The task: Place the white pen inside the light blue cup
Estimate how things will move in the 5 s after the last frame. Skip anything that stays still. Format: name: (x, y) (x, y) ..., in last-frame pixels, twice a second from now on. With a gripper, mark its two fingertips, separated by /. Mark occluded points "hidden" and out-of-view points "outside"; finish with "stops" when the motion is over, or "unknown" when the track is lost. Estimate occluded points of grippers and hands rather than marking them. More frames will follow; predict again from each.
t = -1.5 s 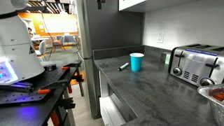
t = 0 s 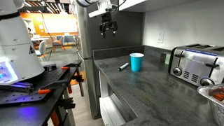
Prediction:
white pen: (123, 67) (123, 67) (123, 67) (123, 67) (123, 67) (123, 67) (123, 63) (118, 53) (117, 44) (121, 40) (126, 36)
gripper: (114, 37)/(105, 38) (122, 50)/(112, 50) (126, 56)/(116, 56) (131, 59)/(122, 59) (131, 63)/(123, 62) (128, 65)/(125, 64) (129, 61)/(126, 61) (119, 50)/(117, 49) (121, 37)/(119, 37) (135, 27)/(132, 27) (132, 25)/(129, 25)

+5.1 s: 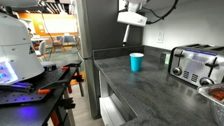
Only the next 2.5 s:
white pen: (126, 35) (131, 36) (136, 40) (137, 46) (138, 52) hidden
light blue cup: (137, 62) (137, 62) (137, 62) (137, 62) (137, 62) (141, 63)
gripper: (131, 25)/(128, 25) (134, 27)/(131, 26) (141, 30)/(138, 30) (142, 38)/(139, 37) (142, 45)/(139, 44) (148, 45)/(139, 43)

